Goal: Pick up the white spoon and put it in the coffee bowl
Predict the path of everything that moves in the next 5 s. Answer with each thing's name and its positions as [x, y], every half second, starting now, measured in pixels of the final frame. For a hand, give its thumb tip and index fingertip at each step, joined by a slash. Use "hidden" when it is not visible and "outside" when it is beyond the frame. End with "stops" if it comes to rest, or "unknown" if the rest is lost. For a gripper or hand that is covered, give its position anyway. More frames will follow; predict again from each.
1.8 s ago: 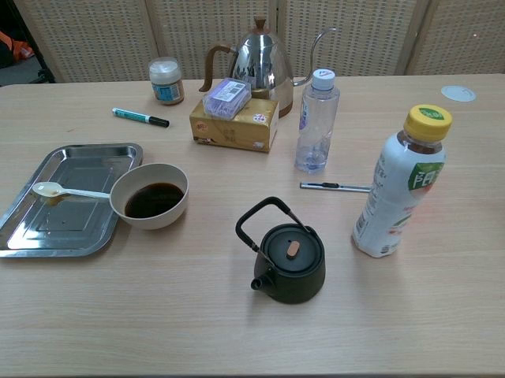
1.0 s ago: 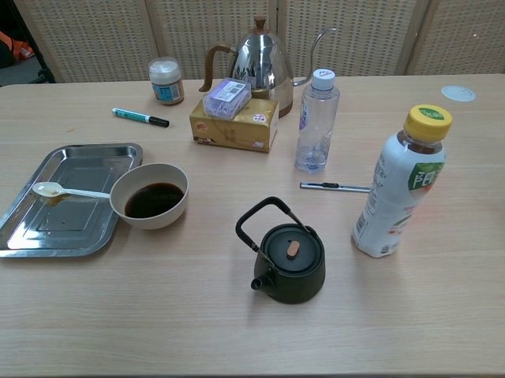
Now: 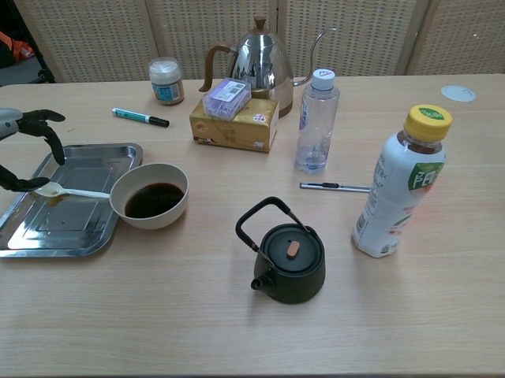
white plastic spoon: [69, 192] [69, 192] [69, 192] [69, 192] [70, 193] [72, 192] [71, 187] [61, 170] [62, 139] [96, 130] [133, 147]
five-fingered robot hand: [47, 180]/[62, 162] [67, 184]/[76, 171] [84, 189]/[91, 179] [100, 196]/[107, 187] [103, 198]/[109, 189] [106, 200]/[111, 191] [104, 197]/[107, 189] [92, 178]/[94, 170] [83, 135]/[85, 126] [100, 107]/[100, 99] [131, 120]/[130, 112]

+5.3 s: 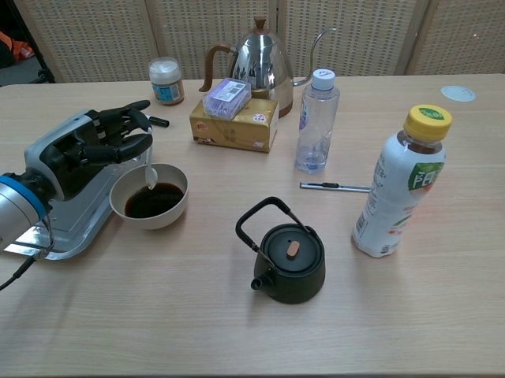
white plastic spoon: [150, 161] [158, 173] [166, 181] [163, 187] [161, 181] [171, 177] [176, 186] [160, 187] [165, 181] [178, 181] [169, 187]
five-fingered robot hand: [151, 138]/[149, 129] [161, 150]/[159, 142] [171, 161]/[170, 153] [167, 167]/[166, 159] [164, 160]/[163, 152] [176, 158]/[175, 150] [182, 170]/[181, 162] [163, 169]/[161, 161] [170, 162]/[169, 154] [187, 164]/[186, 156] [175, 171]/[173, 162]

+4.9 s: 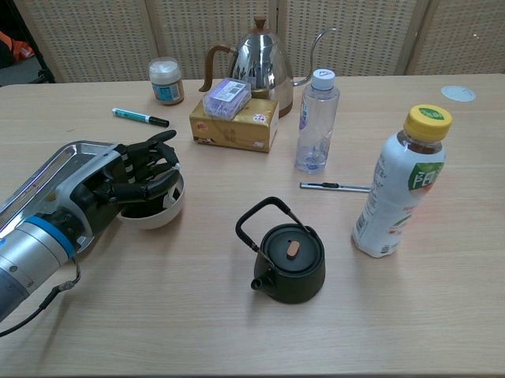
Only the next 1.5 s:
white plastic spoon: [172, 188] [158, 180] [168, 183] [177, 188]
five-fingered robot hand: [178, 173]/[176, 165] [164, 160]/[162, 152] [174, 165]/[172, 157] [177, 167]/[173, 128]

